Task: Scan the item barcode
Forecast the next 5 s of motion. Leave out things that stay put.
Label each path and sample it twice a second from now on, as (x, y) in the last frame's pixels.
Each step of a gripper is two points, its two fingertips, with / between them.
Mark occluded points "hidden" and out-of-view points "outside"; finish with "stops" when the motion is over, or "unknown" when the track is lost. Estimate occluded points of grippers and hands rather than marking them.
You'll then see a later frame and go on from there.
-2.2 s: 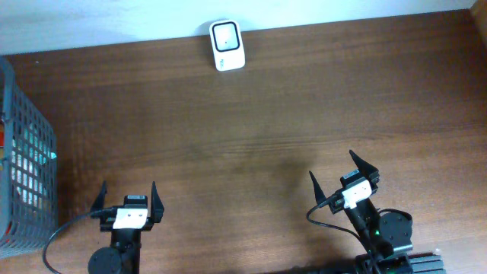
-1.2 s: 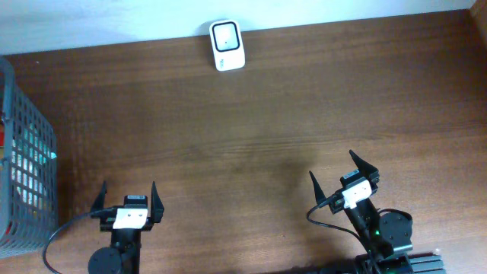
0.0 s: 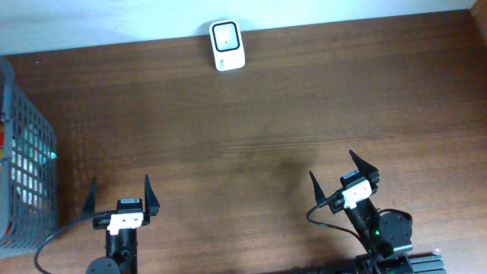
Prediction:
white tube with gold cap: (27, 177) hidden hidden hidden (27, 177) (27, 177) (27, 177) (27, 177) hidden hidden (190, 120)
left gripper: (94, 177)/(146, 174) (68, 131)/(138, 132) (113, 90)/(141, 94) outside outside outside outside outside outside outside (140, 82)/(148, 108)

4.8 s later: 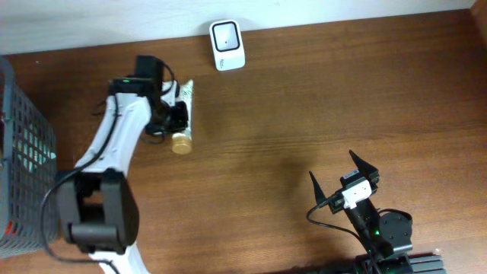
white tube with gold cap: (183, 117) (198, 123) (205, 126) stops
teal wipes packet: (35, 149) (35, 149) (35, 149) (35, 149) (35, 149) (34, 148) hidden (151, 78) (180, 118) (180, 130) (180, 135)
left gripper: (181, 104)/(183, 127) (93, 56)/(108, 87) outside outside outside outside outside (148, 75)/(151, 100) outside outside outside

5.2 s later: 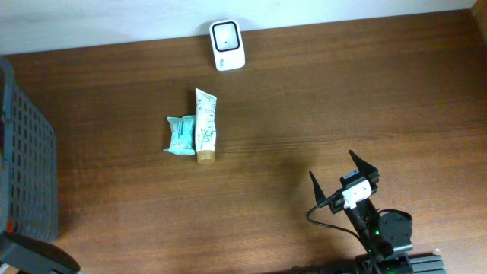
orange spaghetti pack: (3, 181) hidden hidden hidden hidden hidden (6, 152) (6, 152) (11, 148) (11, 148) (13, 152)
grey plastic basket: (24, 158) (24, 158) (24, 158) (24, 158) (24, 158) (24, 158) (24, 158) (24, 158) (30, 148) stops

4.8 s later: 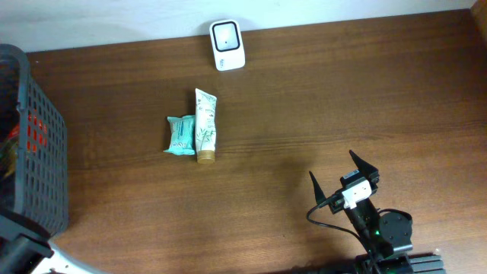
orange spaghetti pack: (11, 148) (15, 158) (3, 145) (23, 96) (135, 65) (234, 116) (241, 133) (243, 139) stops
small green packet: hidden (15, 132) (27, 128) (27, 128) hidden (27, 128) hidden (27, 128) stops
left gripper: outside (14, 145)/(11, 158) outside outside (136, 33)/(133, 65) (227, 83)/(224, 108) (162, 55)/(167, 82) outside outside outside outside

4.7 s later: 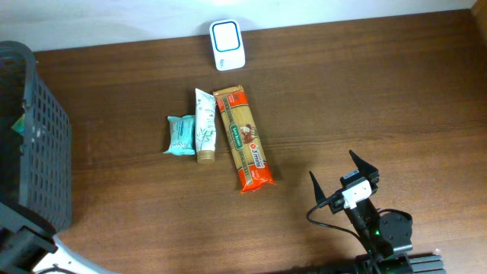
pale yellow bag with blue edges: hidden (29, 44) (138, 73) (284, 117) (291, 142) (293, 150) stops
grey plastic basket: (32, 145) (32, 145) (32, 145) (32, 145) (32, 145) (32, 145) (32, 145) (31, 143) (30, 138) (28, 132) (28, 131)
small green packet: (27, 128) (27, 128) (27, 128) (27, 128) (27, 128) (27, 128) (27, 128) (26, 126) (24, 121) (22, 116) (21, 115)
left gripper: outside (27, 38)/(42, 80) (140, 71)/(143, 104) (294, 114)/(278, 134) (269, 85)/(253, 107) (166, 6)/(164, 40) outside (11, 101)/(10, 132) (10, 96)/(7, 127) (8, 91)/(5, 121) outside

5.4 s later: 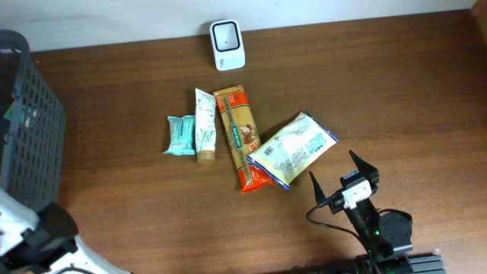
grey plastic basket: (28, 131) (28, 131) (28, 131) (28, 131) (28, 131) (29, 131) (30, 130) (32, 132) (36, 141) (40, 153) (40, 153)
small green packet: (21, 115) (21, 115) (21, 115) (21, 115) (21, 115) (23, 116) (26, 118) (26, 119) (29, 127) (34, 137) (34, 137)
left gripper: outside (75, 60)/(83, 96) (128, 88)/(123, 126) outside outside (11, 96)/(8, 122) (9, 109)/(5, 128) (15, 139)/(6, 158) (20, 164)/(7, 186) (17, 172)/(7, 191) (12, 140)/(21, 158)

